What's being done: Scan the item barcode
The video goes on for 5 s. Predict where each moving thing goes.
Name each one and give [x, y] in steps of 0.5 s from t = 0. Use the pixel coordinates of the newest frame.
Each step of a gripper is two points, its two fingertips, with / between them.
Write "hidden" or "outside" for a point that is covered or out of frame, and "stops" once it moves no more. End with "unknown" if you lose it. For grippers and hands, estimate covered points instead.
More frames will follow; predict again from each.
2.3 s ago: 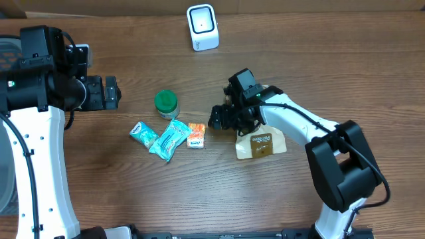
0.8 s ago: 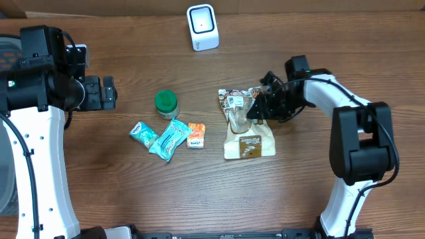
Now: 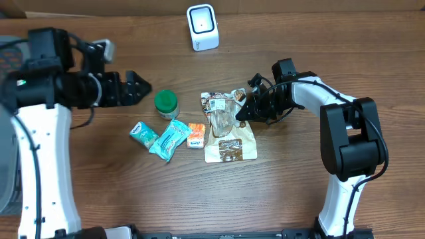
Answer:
beige and brown snack pouch: [228, 126] [228, 126] [228, 126] [232, 127] [237, 126] [239, 124] [243, 123] [253, 113] [257, 99] [264, 82] hidden
long teal wipes packet: [170, 139] [170, 139] [170, 139] [170, 139] [170, 139] [170, 139] [169, 140] [161, 142] stops
green-lidded jar: [167, 104] [167, 104] [167, 104] [167, 104] [167, 104] [167, 104] [165, 104] [155, 105] stops
robot's left gripper: [111, 92]/[143, 88] [202, 122]/[202, 122] [213, 133]/[213, 133] [214, 134]/[214, 134] [222, 134]/[222, 134] [226, 134]/[226, 134] [208, 134]/[208, 134] [165, 91]/[166, 91] [129, 91]/[144, 89] [92, 85]/[127, 84] [92, 84]/[128, 84]
robot's right gripper: [238, 118]/[241, 118] [238, 117]/[242, 118] [238, 117]/[242, 118] [238, 117]/[242, 118] [237, 117]/[243, 118] [232, 116]/[235, 116] [240, 114]/[241, 115] [249, 100]/[250, 100] [254, 87]/[255, 87] [259, 73]/[260, 72] [249, 26]/[250, 26]

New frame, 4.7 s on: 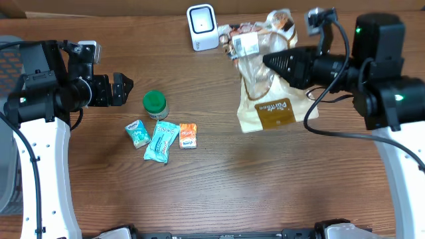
beige and brown snack pouch: [268, 72] hidden hidden [218, 19] [236, 35] [255, 51] [288, 64] [329, 80] [335, 105] [326, 118] [326, 118]
robot's right gripper: [264, 59]/[265, 59] [227, 5]/[228, 5] outside [214, 14]/[214, 13] [213, 20]/[213, 19] [234, 14]/[235, 14] [287, 58]/[289, 58] [335, 70]/[335, 70] [342, 92]/[352, 103] [323, 91]/[343, 111] [240, 101]/[255, 102]

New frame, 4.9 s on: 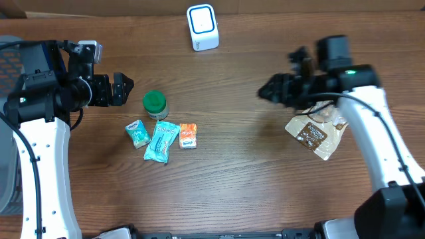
small orange tissue pack: [188, 135] hidden hidden [196, 125] [201, 122] [201, 123] [211, 132] [217, 133] stops
robot's right gripper: [259, 96]/[276, 99] [190, 133]/[191, 133] [175, 145]/[175, 145] [211, 135]/[211, 135] [232, 108]/[232, 108] [191, 103]/[191, 103] [199, 125]/[199, 125] [223, 116]/[226, 115] [232, 124]/[232, 124] [213, 121]/[216, 120] [220, 124]/[237, 122]

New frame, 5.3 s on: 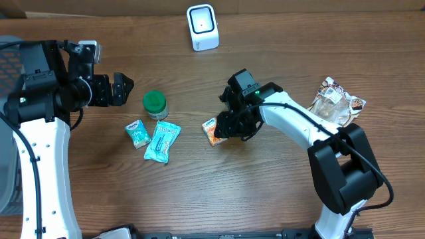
small orange tissue pack: [214, 131] [213, 131] [212, 130] [210, 125] [207, 86] [206, 83] [208, 75] [229, 11] [221, 5] [212, 14] [209, 18]
robot's right gripper: [217, 135]/[229, 133] [219, 139]/[228, 138] [219, 136]/[223, 136] [219, 134]/[219, 134] [215, 93]/[215, 93] [215, 89]/[215, 89] [213, 121]/[213, 121] [239, 22]/[239, 22] [223, 7]/[223, 7] [219, 24]/[219, 24] [218, 25]/[218, 25]

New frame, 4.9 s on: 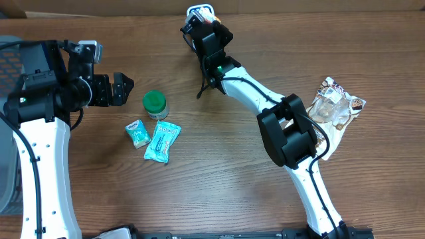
beige and brown snack pouch: [326, 118] [326, 118] [326, 118] [326, 118] [326, 118] [329, 119] [333, 120] [337, 121] stops
small orange tissue pack: [209, 18] [207, 26] [203, 46] [253, 88] [305, 108] hidden hidden hidden [312, 106] stops
robot's right gripper: [218, 25]/[218, 25] [219, 33]/[219, 33] [213, 53]/[213, 53] [260, 100]/[260, 100] [310, 116]/[310, 116] [328, 113]/[342, 126] [319, 98]/[345, 118] [229, 99]/[259, 109] [177, 136]/[188, 137] [161, 147]/[171, 147] [171, 151]/[172, 151]

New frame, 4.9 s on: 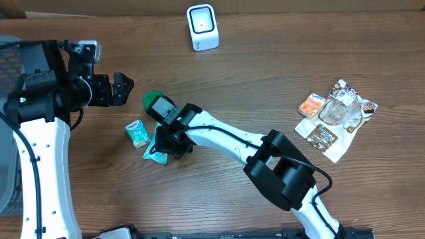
long teal wipes packet: [161, 143] [192, 138] [203, 137] [208, 136] [210, 134] [220, 122] [243, 112] [244, 108] [233, 118] [229, 125] [232, 125]
robot's right gripper: [168, 150]/[168, 150] [200, 144]/[200, 144] [227, 127]/[233, 125] [215, 126]/[239, 125] [209, 141]/[219, 138] [223, 141]/[224, 140] [251, 112]/[252, 112] [253, 117]/[253, 116] [236, 126]/[241, 124] [222, 135]/[227, 132] [241, 131]/[241, 130]

